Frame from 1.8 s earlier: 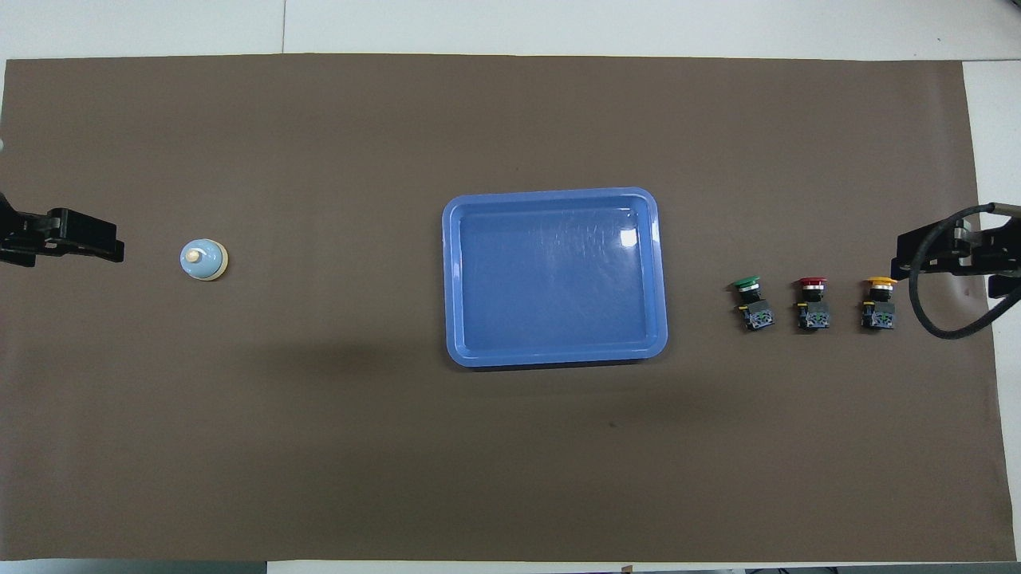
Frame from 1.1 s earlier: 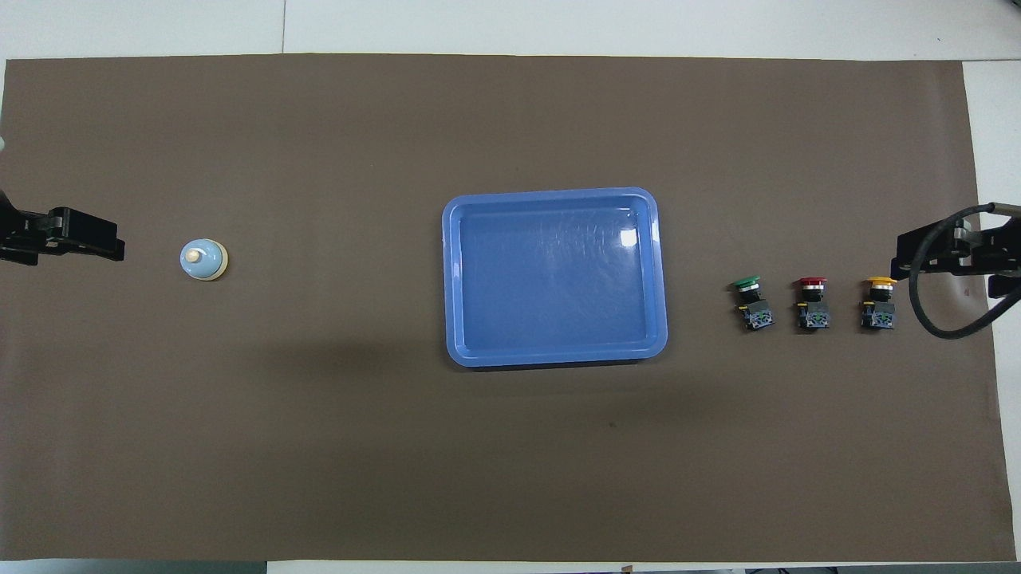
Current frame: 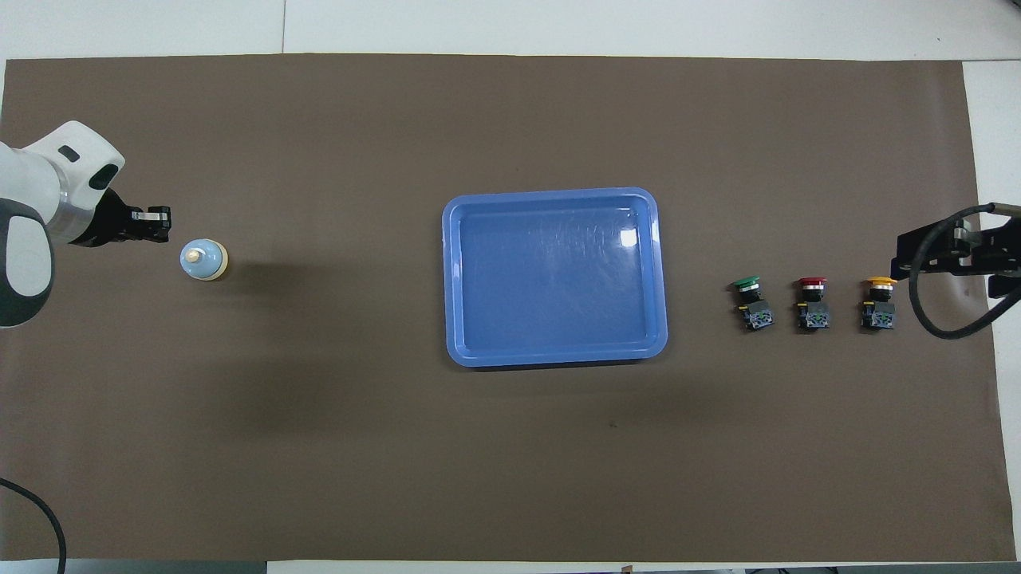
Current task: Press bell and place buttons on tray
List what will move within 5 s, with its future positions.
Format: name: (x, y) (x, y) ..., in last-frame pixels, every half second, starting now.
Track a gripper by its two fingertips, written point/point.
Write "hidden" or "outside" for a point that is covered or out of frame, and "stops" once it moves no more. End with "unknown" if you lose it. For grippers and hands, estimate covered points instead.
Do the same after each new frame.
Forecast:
robot's left gripper: (158, 233)/(158, 233) (180, 245)/(179, 246) (187, 253)/(187, 253) (177, 253)/(133, 257) (128, 288)/(44, 293) (127, 279)/(42, 283) (133, 279)/(48, 282) (138, 277)/(52, 279) (137, 255)/(51, 257) stops
robot's right gripper: (991, 286)/(899, 269) (991, 286)/(899, 269) (991, 286)/(899, 269) (991, 286)/(899, 269) (1016, 294)/(923, 274) outside/(943, 263) (987, 282)/(915, 265) (926, 292)/(866, 280) (923, 311)/(865, 306) (909, 315)/(855, 311) (886, 301)/(861, 300)

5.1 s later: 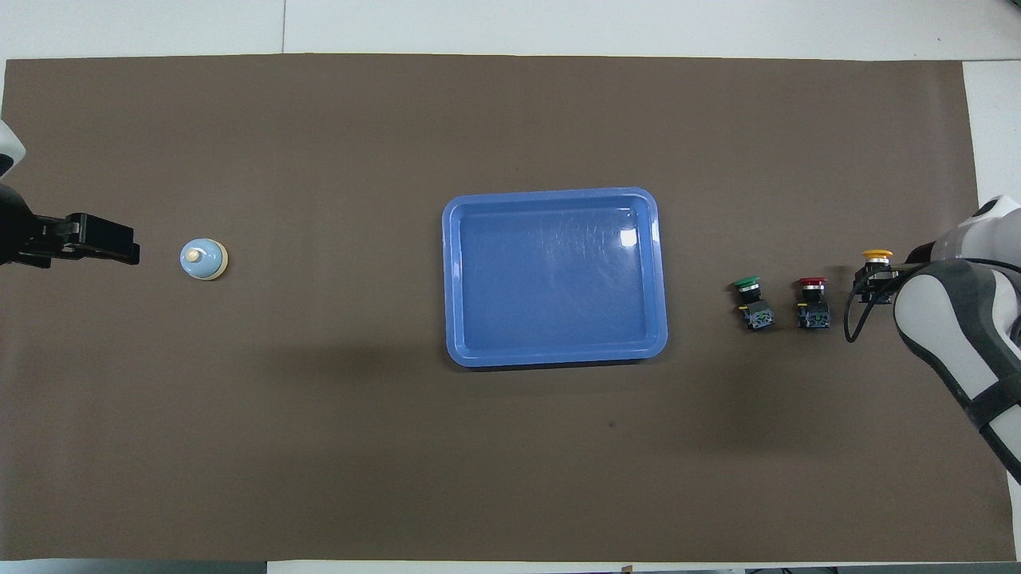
yellow push button: (876, 276) (777, 236) (627, 236) hidden hidden hidden (613, 285) stops
robot's right gripper: (883, 289)/(858, 289) (781, 250)/(754, 246) (644, 247)/(618, 241) (620, 265)/(596, 263) (617, 283)/(593, 286) (630, 290)/(599, 294) (747, 253)/(684, 254) (865, 269)/(805, 267) (849, 295)/(792, 292) (844, 306)/(788, 303) (833, 306)/(795, 303)

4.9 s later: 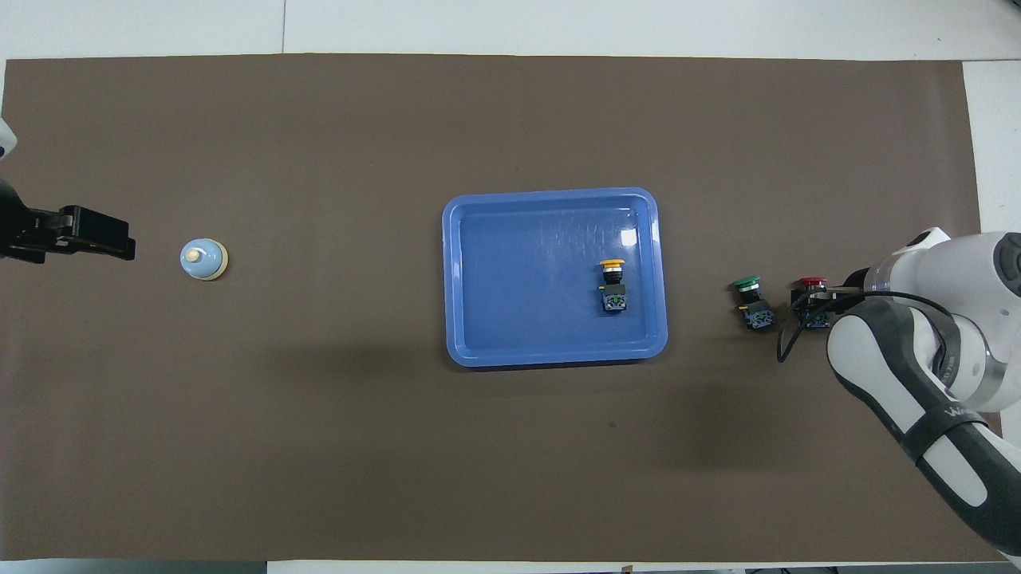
red push button: (814, 303) (819, 289) (822, 281) hidden hidden hidden (550, 276) stops
robot's right gripper: (837, 306)/(793, 303) (824, 304)/(800, 302) (804, 258)/(775, 259) (670, 247)/(641, 250) (581, 258)/(555, 259) (568, 274)/(541, 275) (599, 268)/(541, 267) (717, 255)/(657, 263) (762, 279)/(708, 291) (768, 292)/(717, 310) (758, 304)/(719, 317)

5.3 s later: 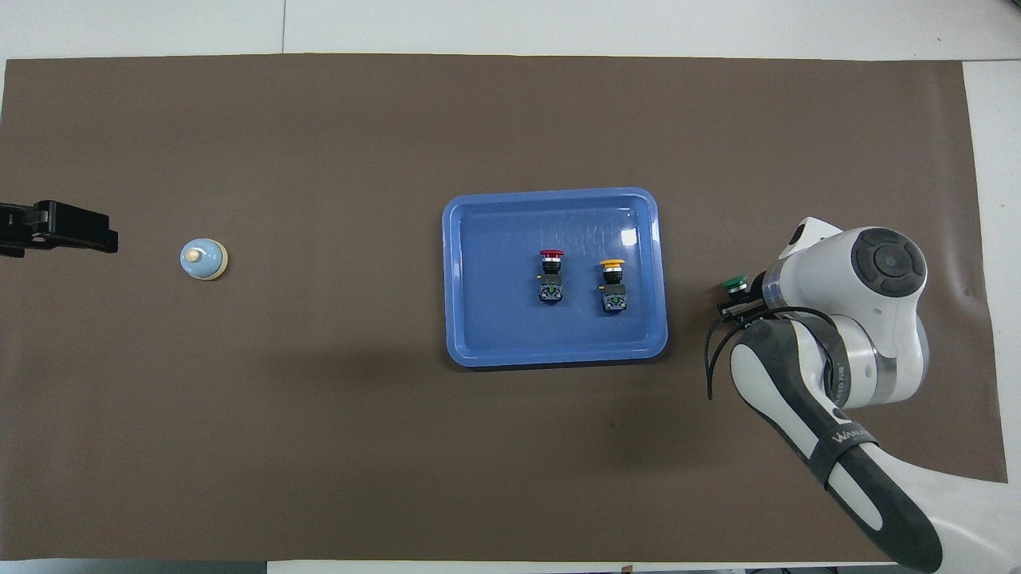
green push button: (743, 301) (686, 262) hidden hidden (490, 287) stops
robot's left gripper: (107, 241)/(17, 246) (103, 237)/(12, 242) (103, 238)/(12, 242) (103, 238)/(11, 242) (103, 238)/(11, 242) (103, 238)/(11, 242) (103, 238)/(11, 242) (103, 238)/(12, 242) (108, 243)/(16, 247) (127, 256)/(45, 261) (156, 244)/(143, 245)
robot's right gripper: (750, 302)/(726, 309) (695, 265)/(667, 267) (534, 269)/(507, 266) (502, 290)/(475, 287) (541, 262)/(482, 254) (733, 215)/(656, 211) (897, 245)/(814, 244) (938, 252)/(856, 248) (959, 268)/(875, 260) (977, 279)/(892, 264) (981, 269)/(894, 263)

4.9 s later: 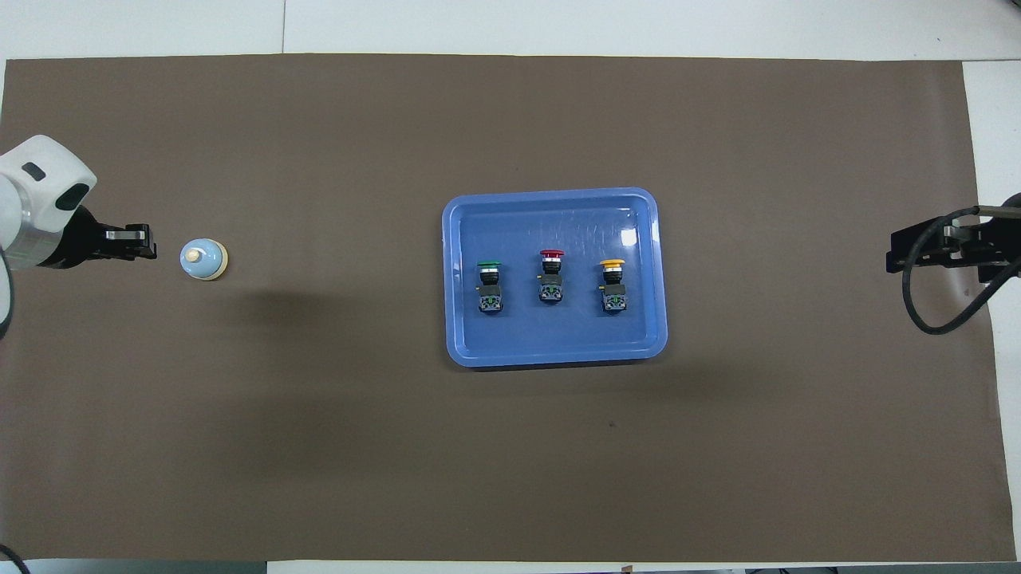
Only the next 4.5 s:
robot's left gripper: (150, 248)/(127, 250) (179, 238)/(179, 238) (185, 249)/(184, 249) (173, 248)/(158, 249) (138, 246)/(61, 249) (113, 260)/(27, 260) (141, 258)/(54, 253) (129, 256)/(41, 253) (110, 254)/(21, 254) (101, 249)/(12, 250)

